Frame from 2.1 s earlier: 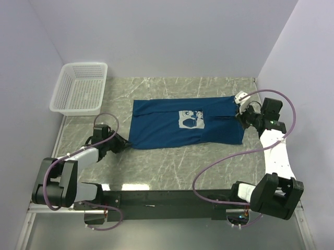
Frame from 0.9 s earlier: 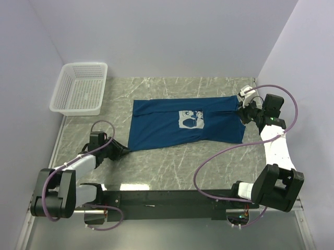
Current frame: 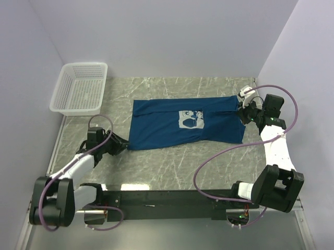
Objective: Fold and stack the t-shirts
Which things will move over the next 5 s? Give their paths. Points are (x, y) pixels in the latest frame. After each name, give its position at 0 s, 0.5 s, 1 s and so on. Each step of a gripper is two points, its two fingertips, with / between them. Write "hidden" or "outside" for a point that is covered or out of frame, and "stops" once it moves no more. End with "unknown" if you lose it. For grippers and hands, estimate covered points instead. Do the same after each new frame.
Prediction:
blue t-shirt with white print: (185, 121) (185, 121) (185, 121) (186, 118) (187, 117) (188, 117) stops
robot's left gripper: (126, 146)/(129, 142) (128, 151)/(131, 146) (128, 147)/(128, 147) (129, 139)/(129, 139) (131, 123)/(131, 123) (131, 121)/(131, 121) (132, 121)/(132, 121) (132, 118)/(132, 118) (132, 118)/(132, 118) (128, 107)/(131, 104) (129, 118)/(132, 116)
robot's right gripper: (236, 112)/(236, 112) (236, 112)/(236, 112) (236, 113)/(236, 113) (239, 107)/(239, 107) (239, 106)/(239, 106) (240, 102)/(240, 102) (241, 99)/(241, 99) (241, 96)/(241, 96) (241, 95)/(241, 95) (239, 96)/(239, 96) (231, 114)/(231, 114)

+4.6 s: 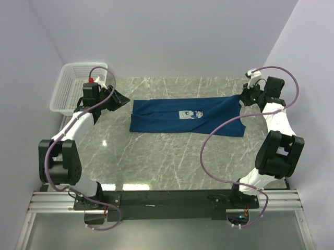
blue t-shirt with white print: (189, 116) (191, 117) (194, 120) (194, 121) (194, 121) (194, 121) (194, 121) (194, 121) (194, 121) (193, 119) (191, 117)
robot's left gripper: (126, 103)/(129, 100) (129, 121)/(132, 119) (129, 124)/(132, 122) (126, 126)/(129, 124) (125, 128)/(128, 126) stops
robot's right gripper: (239, 97)/(239, 97) (226, 132)/(226, 132) (229, 158)/(230, 152) (217, 147)/(221, 143) (216, 146)/(220, 143) (217, 142)/(217, 142) (216, 132)/(218, 131) (213, 144)/(217, 142) (214, 144)/(215, 143) (216, 133)/(216, 133) (214, 119)/(214, 119)

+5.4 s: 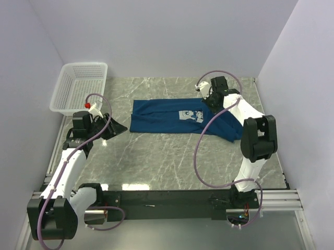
robot's right gripper: (212, 111)/(212, 111) (209, 103)/(209, 103) (206, 95)/(206, 95) (201, 100)/(205, 96) (231, 112)/(236, 111) (222, 116)/(227, 115) (223, 113)/(227, 112) (223, 115)/(227, 113) (223, 113)/(228, 111) (224, 114)/(228, 112) (225, 113)/(226, 113)

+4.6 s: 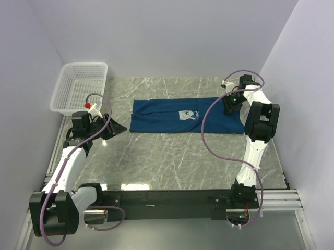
robot's right gripper: (224, 114)/(228, 112) (226, 113)/(226, 112) (226, 112)/(228, 111) (226, 113)/(229, 112) (227, 115)/(227, 115) (220, 126)/(220, 126) (220, 128)/(223, 124) (212, 126)/(216, 125) (213, 124)/(214, 124) (216, 117)/(216, 117) (218, 108)/(219, 108)

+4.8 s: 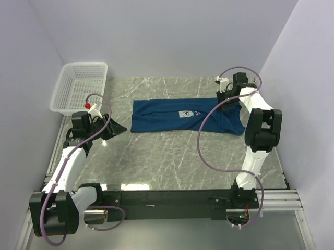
robot's right gripper: (218, 110)/(218, 110) (217, 109)/(219, 108) (219, 104)/(219, 104) (217, 101)/(221, 100) (215, 109)/(219, 108) (216, 108)/(216, 108) (215, 107)/(220, 107) (215, 108)/(219, 109) (215, 110)/(218, 111) (216, 110)/(216, 110) (218, 105)/(218, 105)

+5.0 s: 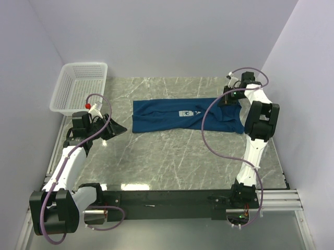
blue t-shirt with white print: (186, 115) (186, 115) (186, 115) (186, 115) (186, 115) (186, 115) (187, 115) (187, 115) (187, 115) (188, 117) (189, 122)
robot's left gripper: (123, 131)/(126, 129) (123, 131)/(126, 129) (123, 131)/(126, 129) (127, 136)/(130, 133) (133, 135)/(136, 132) (132, 129)/(135, 127) (136, 130)/(136, 130) (136, 130)/(136, 130) (135, 130)/(135, 130) (129, 127)/(129, 127) (129, 137)/(129, 137)
robot's right gripper: (218, 105)/(218, 105) (222, 98)/(228, 97) (222, 99)/(229, 99) (225, 111)/(232, 109) (238, 122)/(244, 121) (240, 124)/(246, 124) (239, 128)/(245, 128) (236, 126)/(240, 127) (236, 127)/(236, 127) (244, 129)/(244, 129) (245, 136)/(245, 136)

